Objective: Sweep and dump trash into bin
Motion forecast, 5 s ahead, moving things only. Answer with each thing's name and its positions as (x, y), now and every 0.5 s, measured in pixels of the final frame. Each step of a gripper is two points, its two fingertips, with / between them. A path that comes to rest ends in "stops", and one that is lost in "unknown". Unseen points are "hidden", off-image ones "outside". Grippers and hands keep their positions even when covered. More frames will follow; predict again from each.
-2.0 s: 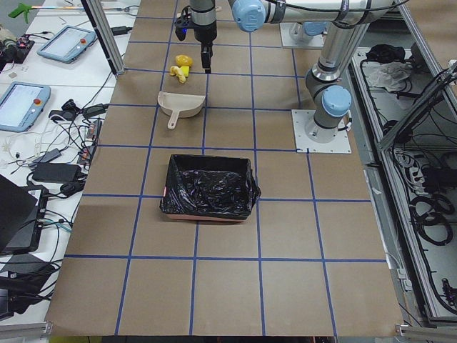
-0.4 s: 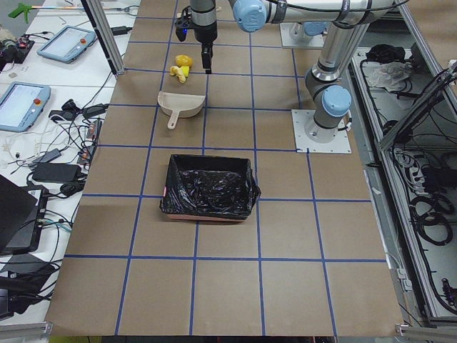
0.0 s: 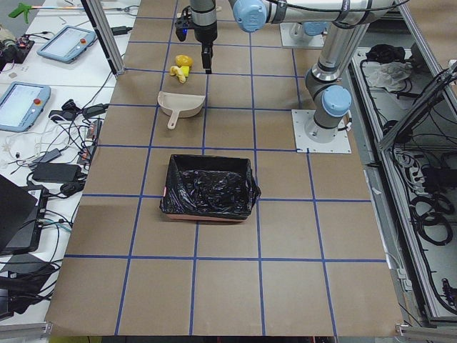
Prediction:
robot's left gripper: (209, 74)/(210, 58) (209, 74)/(210, 58) (209, 74)/(210, 58) (209, 74)/(210, 58) (209, 74)/(210, 58) (209, 74)/(210, 58) (208, 76)/(210, 59) (196, 88)/(202, 73) (174, 103)/(188, 92) (164, 110)/(184, 108) (164, 116)/(184, 118)
robot's right gripper: outside outside outside outside outside (215, 5)/outside (214, 13)/(212, 5) (214, 15)/(213, 8) (214, 16)/(213, 10) stops

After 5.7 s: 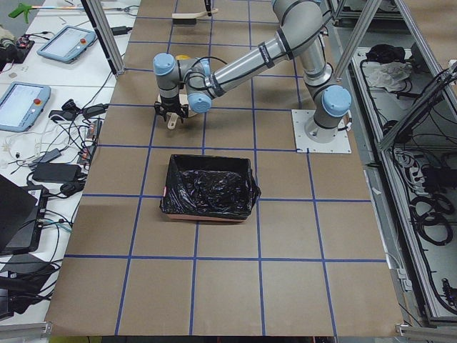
hand brush with black bristles: (190, 17) (188, 24) (187, 31) (188, 38) (188, 45) (187, 50) (187, 54) (187, 58) (186, 64) (185, 70) (185, 76)
yellow-orange toy potato: (184, 61) (184, 61) (184, 61) (184, 61) (184, 61) hidden hidden hidden (184, 73) (184, 78) (184, 84)
small yellow sponge: hidden hidden hidden hidden hidden (185, 71) (184, 74) (183, 76) (183, 81) (183, 88) (183, 93)
robot's right gripper: (210, 17)/(210, 15) (208, 24)/(209, 22) (208, 32)/(209, 30) (210, 39)/(210, 37) (210, 46)/(210, 44) (208, 51)/(209, 49) (209, 56)/(210, 53) (208, 60)/(208, 58) (205, 65)/(206, 63) (206, 68)/(207, 66) (208, 75)/(208, 72)

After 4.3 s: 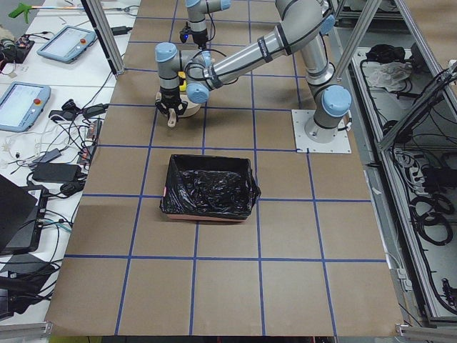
hand brush with black bristles: (186, 68) (185, 74) (185, 80) (184, 85) (184, 89) (184, 89) (185, 81) (186, 67) (186, 48) (186, 33) (187, 21)
yellow-orange toy potato: (184, 76) (184, 82) (185, 87) (186, 92) (187, 96) stops
small yellow sponge: (183, 86) (183, 91) (183, 96) (183, 100) (182, 103) stops
robot's right gripper: (205, 67)/(206, 65) (207, 72)/(208, 69) (209, 80)/(210, 78) (210, 86)/(211, 83) (211, 90)/(212, 88) (212, 94)/(213, 92) (212, 89)/(213, 87) (212, 82)/(214, 79) (209, 56)/(210, 53) (209, 30)/(210, 27) (209, 12)/(210, 10)

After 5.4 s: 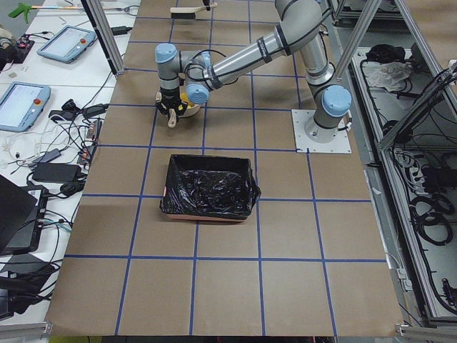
robot's right gripper: (209, 12)/(209, 10) (209, 14)/(209, 12) (210, 15)/(210, 13) (211, 16)/(211, 13) (211, 16)/(211, 13) (211, 16)/(211, 14) (211, 17)/(211, 12) (210, 10)/(210, 0) outside outside outside

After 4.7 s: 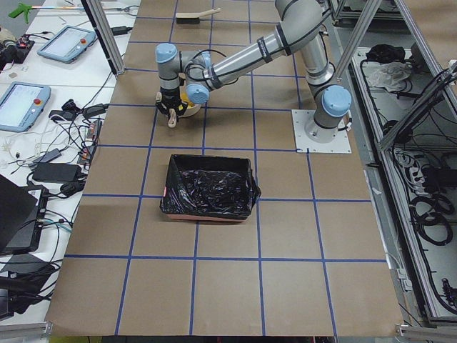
beige dustpan: (179, 106) (179, 106) (179, 106) (179, 106) (179, 106) (177, 104) (176, 102) (180, 108) (194, 133) (208, 158) (213, 174)
yellow-orange toy potato: (187, 99) (187, 99) (187, 99) (187, 99) (187, 99) (187, 97) (186, 94) (192, 99) (208, 123) (224, 146) (229, 163)
small yellow sponge: (182, 106) (182, 106) (182, 106) (182, 106) (182, 106) (181, 104) (180, 102) (186, 108) (203, 133) (220, 158) (225, 174)
robot's left gripper: (171, 121)/(178, 121) (171, 121)/(178, 121) (171, 121)/(178, 121) (171, 121)/(177, 121) (171, 121)/(177, 121) (171, 121)/(177, 121) (169, 118)/(176, 119) (174, 120)/(182, 120) (189, 150)/(198, 150) (205, 185)/(215, 185) (207, 202)/(217, 202)

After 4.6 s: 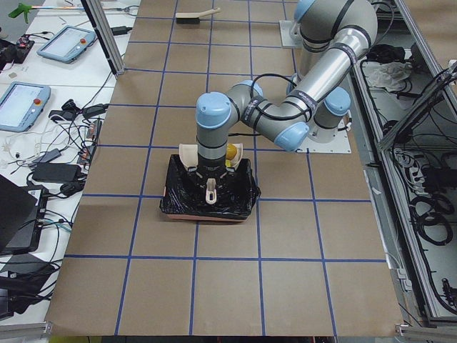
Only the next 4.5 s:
beige dustpan: (211, 163) (213, 176) (213, 190) (212, 203) (211, 215) (210, 218) (204, 197) (195, 166) (186, 136) (180, 109)
yellow-orange toy potato: (227, 152) (230, 166) (231, 177) (232, 187) (233, 194) stops
small yellow sponge: (224, 163) (225, 177) (225, 190) (223, 200) (220, 204) stops
robot's left gripper: (206, 190)/(216, 190) (208, 204)/(218, 205) (209, 217)/(219, 217) (206, 224)/(216, 224) (199, 230)/(210, 231) (198, 231)/(210, 232) (194, 229)/(206, 230) (178, 208)/(189, 211) (173, 167)/(183, 170) (168, 131)/(177, 132)

